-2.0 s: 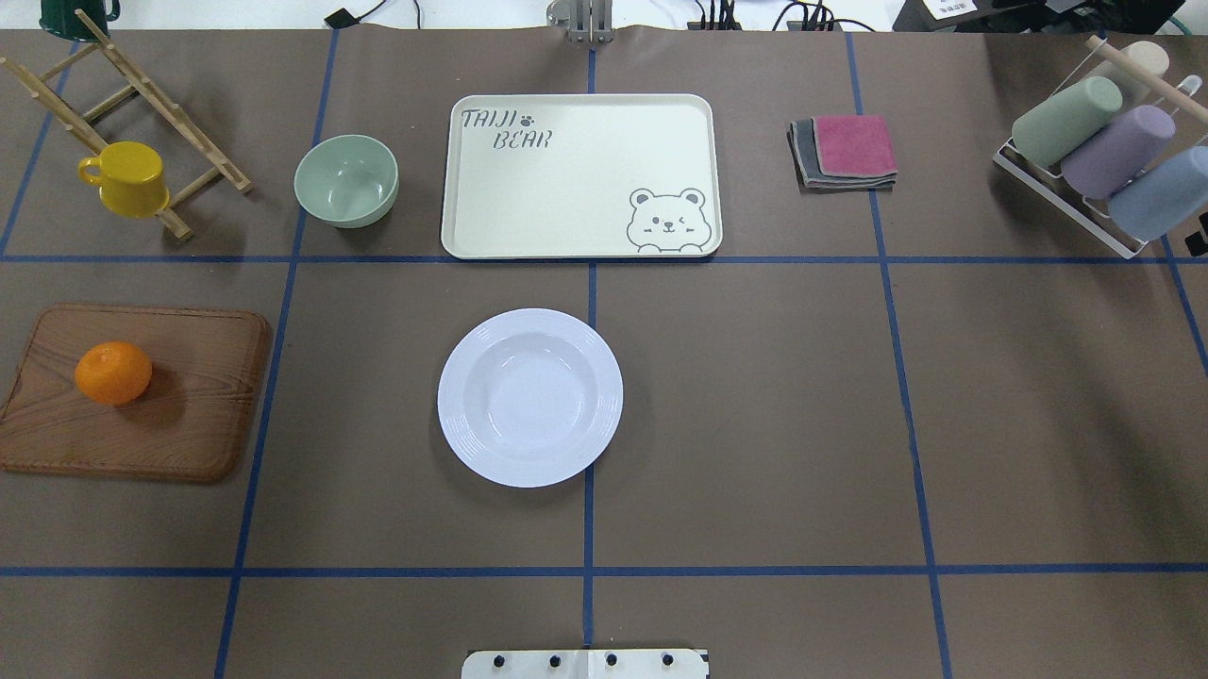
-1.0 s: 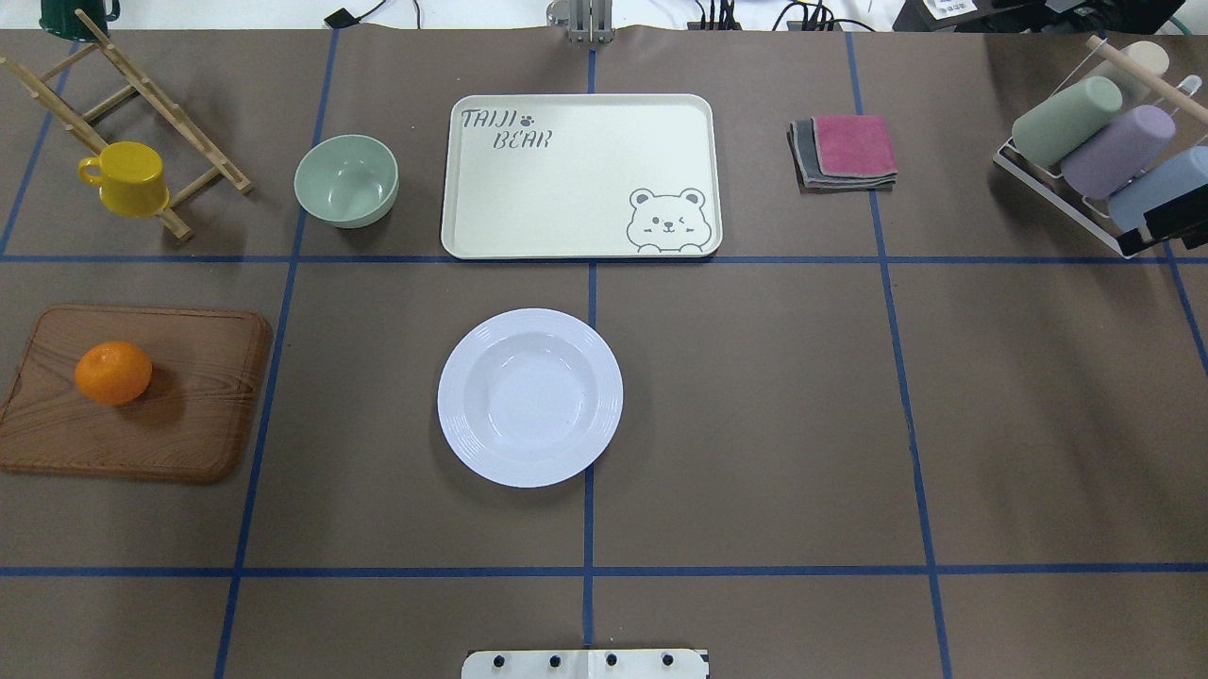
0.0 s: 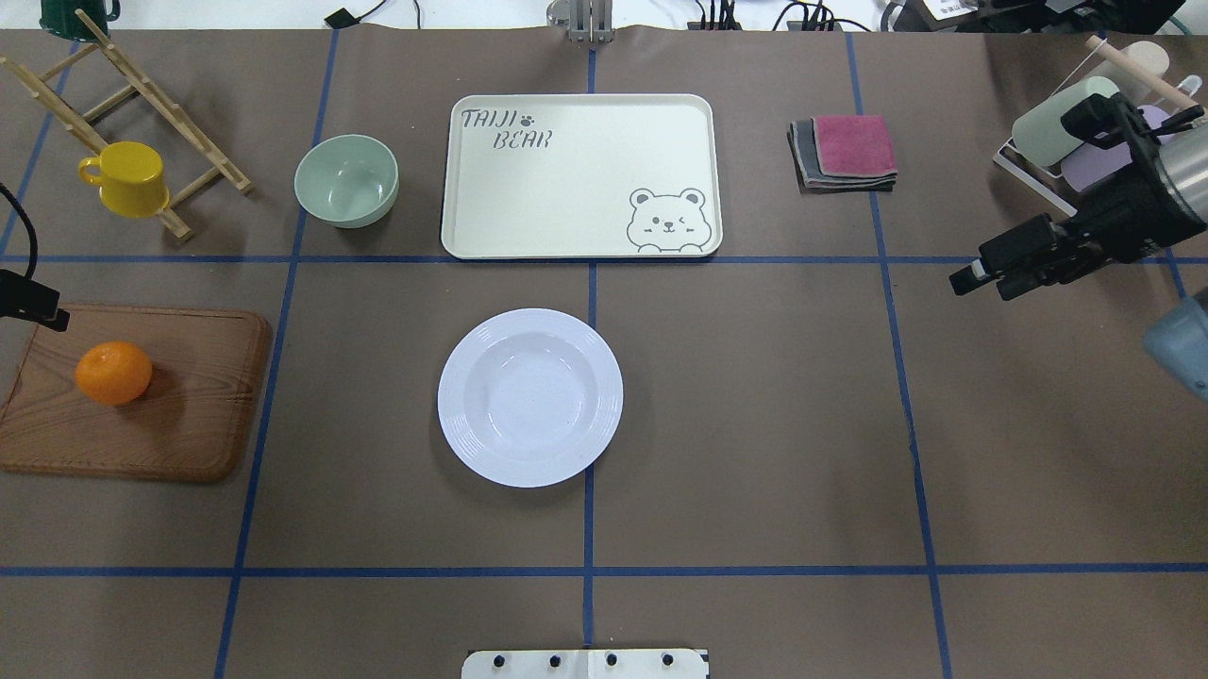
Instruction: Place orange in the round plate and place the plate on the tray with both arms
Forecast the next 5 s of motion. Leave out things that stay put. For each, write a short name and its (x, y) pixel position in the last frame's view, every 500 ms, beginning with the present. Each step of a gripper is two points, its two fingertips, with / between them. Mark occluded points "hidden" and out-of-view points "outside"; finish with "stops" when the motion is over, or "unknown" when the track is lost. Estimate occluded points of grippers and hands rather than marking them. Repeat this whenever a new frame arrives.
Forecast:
orange: (113, 373) (113, 373) (113, 373) (113, 373) (113, 373) (115, 373) (122, 373) (204, 355) (344, 333) (436, 360) (478, 367)
robot's left gripper: outside/(62, 323) (16, 329)/(96, 327) (56, 324)/(132, 321) (64, 334)/(138, 331) (73, 351)/(147, 348) (81, 369)/(155, 366) (92, 375)/(159, 372) (145, 351)/(205, 345) (316, 338)/(377, 325) (414, 367)/(475, 353) (448, 370)/(510, 357)
robot's right gripper: (943, 287)/(986, 294) (789, 295)/(829, 316) (726, 323)/(765, 348) (711, 337)/(750, 360) (707, 340)/(746, 363) (701, 344)/(740, 367) (687, 350)/(726, 373) (631, 392)/(673, 411) (603, 425)/(644, 440) (596, 405)/(637, 421) (575, 380)/(618, 397)

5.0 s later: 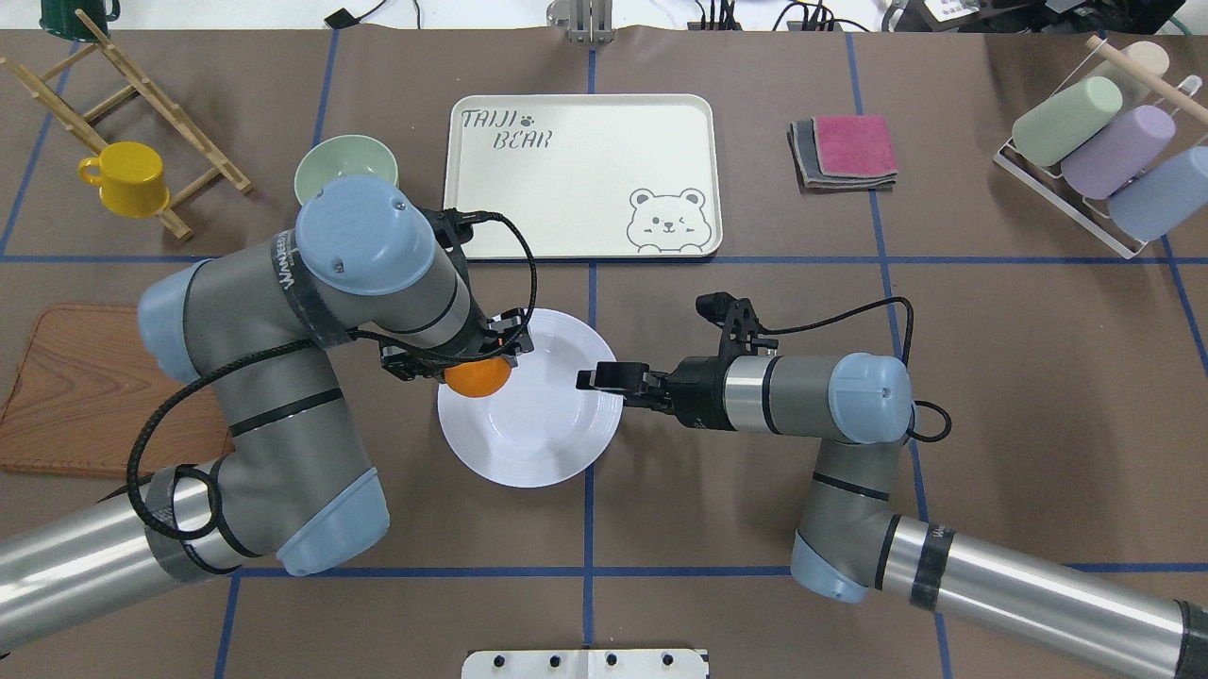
orange: (476, 366) (501, 382) (526, 398) (501, 389) (475, 379) (464, 388) (454, 380) (437, 300) (479, 208) (520, 164) (544, 168)
white round plate: (530, 396) (530, 396) (530, 396) (513, 396) (507, 394) (496, 389) (490, 383) (475, 311) (511, 225) (547, 184) (568, 188)
robot's left gripper: (446, 370)/(508, 357) (460, 369)/(527, 354) (452, 361)/(528, 345) (397, 335)/(475, 323) (374, 320)/(453, 309) (330, 302)/(410, 296) (306, 288)/(386, 284) (238, 256)/(320, 261) (135, 203)/(218, 220) (98, 184)/(183, 205) (93, 180)/(178, 202)
robot's right gripper: (576, 381)/(619, 398) (570, 376)/(614, 393) (566, 375)/(609, 391) (557, 374)/(589, 386) (554, 366)/(579, 376) (555, 363)/(560, 365) (556, 361)/(558, 362) (549, 303)/(550, 305) (579, 218)/(580, 220) (612, 198)/(613, 200) (620, 218)/(621, 220)

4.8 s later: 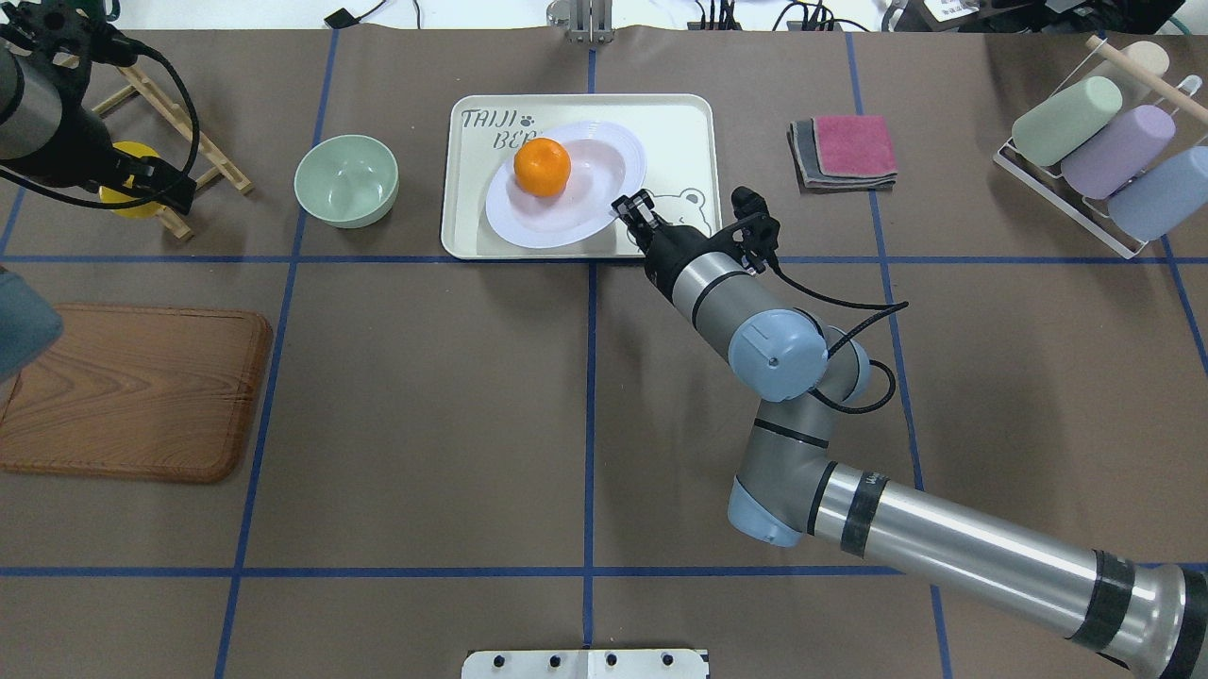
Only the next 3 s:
robot's left gripper: (95, 182)/(180, 203) (90, 179)/(175, 200) (87, 176)/(173, 197) (77, 177)/(163, 197) (47, 210)/(132, 230) outside/(31, 286) outside
robot's right gripper: (619, 210)/(620, 212) (623, 219)/(625, 223) (627, 193)/(658, 229) (663, 216)/(725, 242) (763, 191)/(832, 200) (931, 177)/(1001, 175) (1141, 207)/outside

